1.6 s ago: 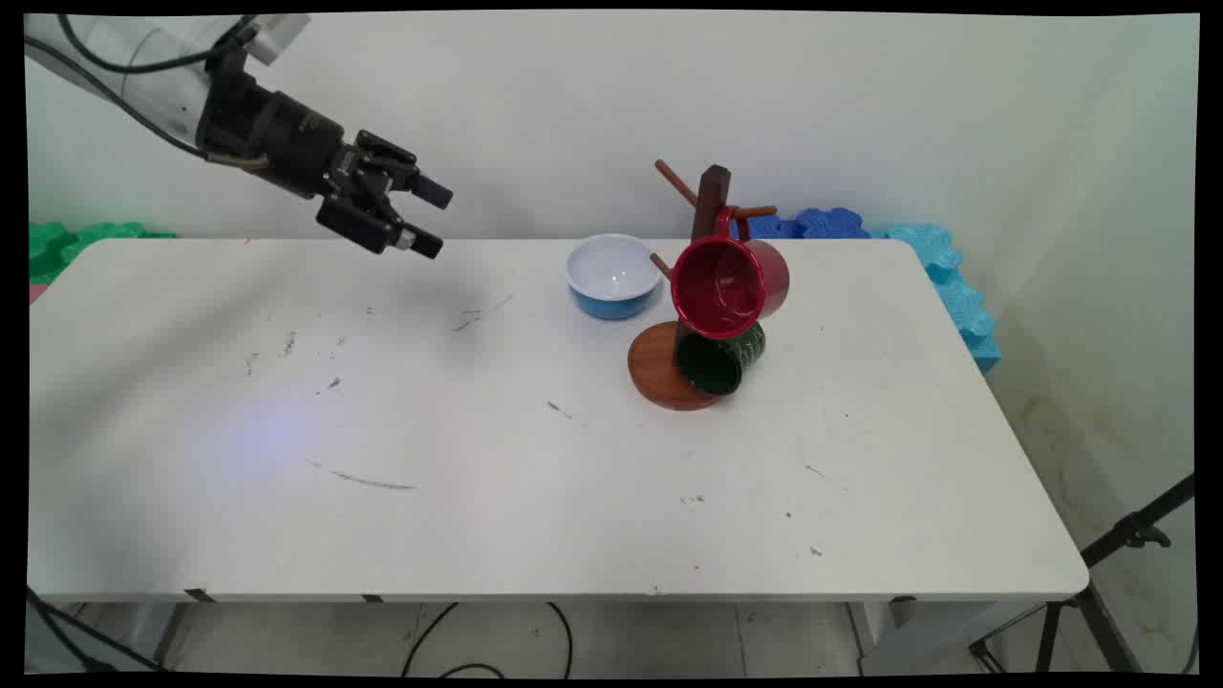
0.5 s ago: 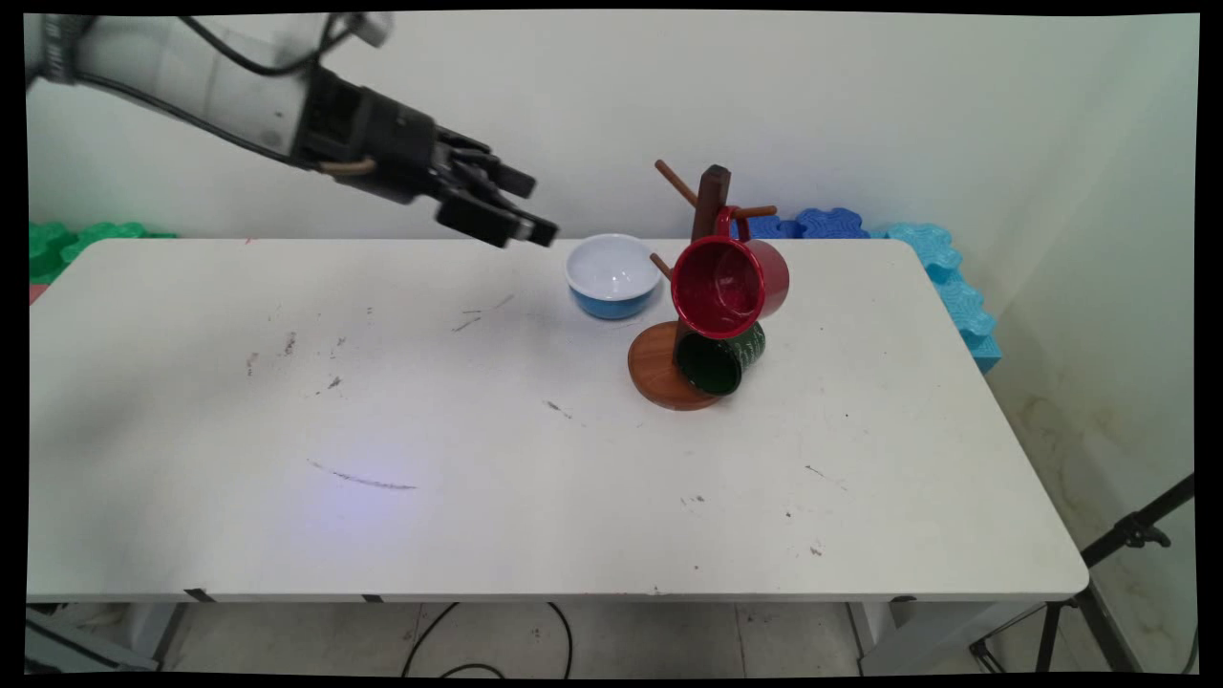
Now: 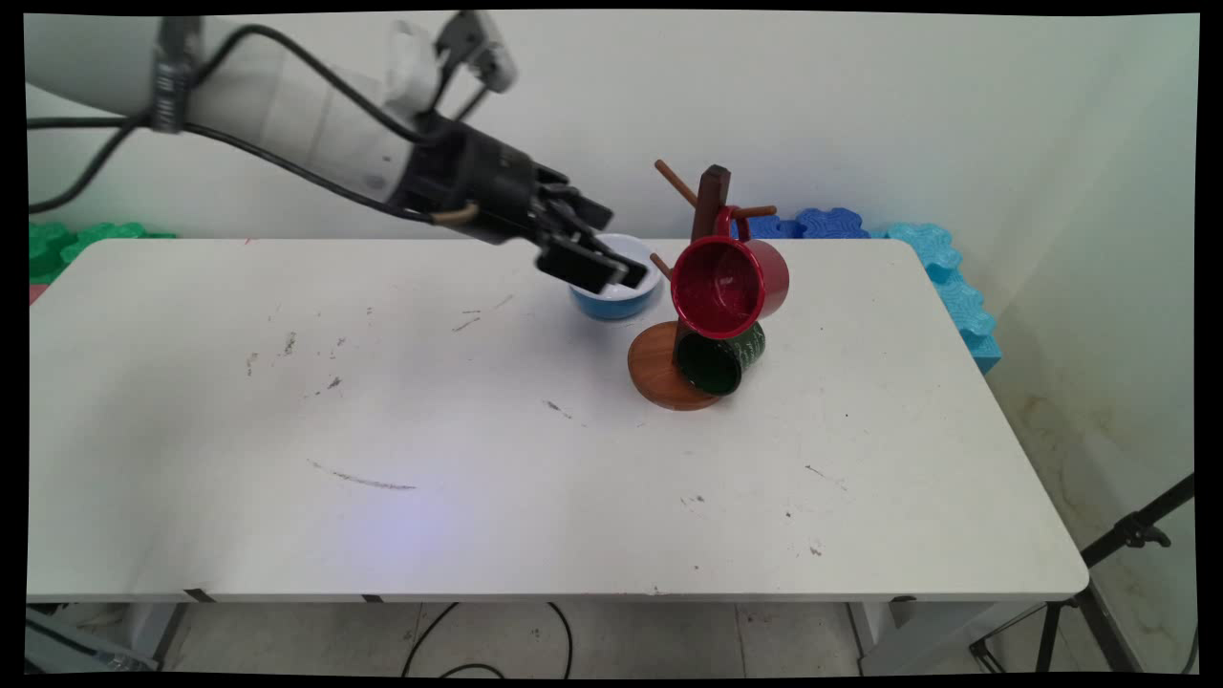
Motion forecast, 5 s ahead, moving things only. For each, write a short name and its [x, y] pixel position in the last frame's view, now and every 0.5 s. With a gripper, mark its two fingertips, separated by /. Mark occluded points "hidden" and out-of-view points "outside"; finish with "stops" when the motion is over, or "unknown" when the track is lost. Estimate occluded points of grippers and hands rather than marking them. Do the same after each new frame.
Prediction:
red mug: [728, 283] [728, 283] [728, 283] [728, 283] [728, 283] [732, 280] [740, 275] [754, 261] [771, 245] [773, 235] [765, 228]
black robot gripper: [642, 277]/[608, 220] [695, 309]/[661, 249] [744, 337]/[709, 277] [763, 344]/[725, 287] [770, 347]/[733, 293] [768, 339]/[740, 296] [759, 319]/[749, 300] [773, 305]/[766, 291] [790, 291]/[783, 277] [788, 286]/[782, 271] [774, 285]/[770, 268]

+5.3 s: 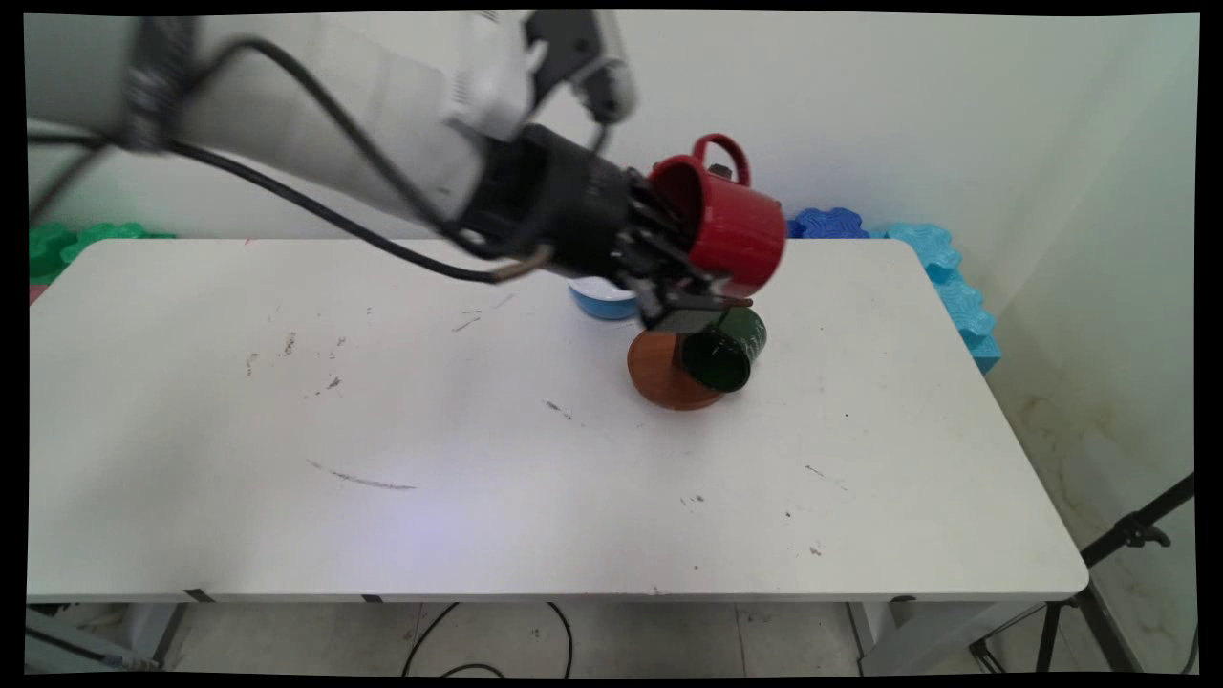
red mug: [719, 222] [571, 226] [445, 234] [384, 263] [393, 295] [434, 312] [475, 317] [501, 317] [513, 323] [517, 328] [520, 336]
black robot gripper: [726, 283]/[722, 264] [569, 284]/[569, 266] [435, 286]/[438, 271] [368, 308]/[373, 294] [372, 335]/[377, 323] [413, 349]/[418, 338] [454, 352]/[460, 340] [482, 352]/[488, 340] [494, 353]/[500, 342] [498, 360]/[505, 346] [496, 372]/[510, 345]

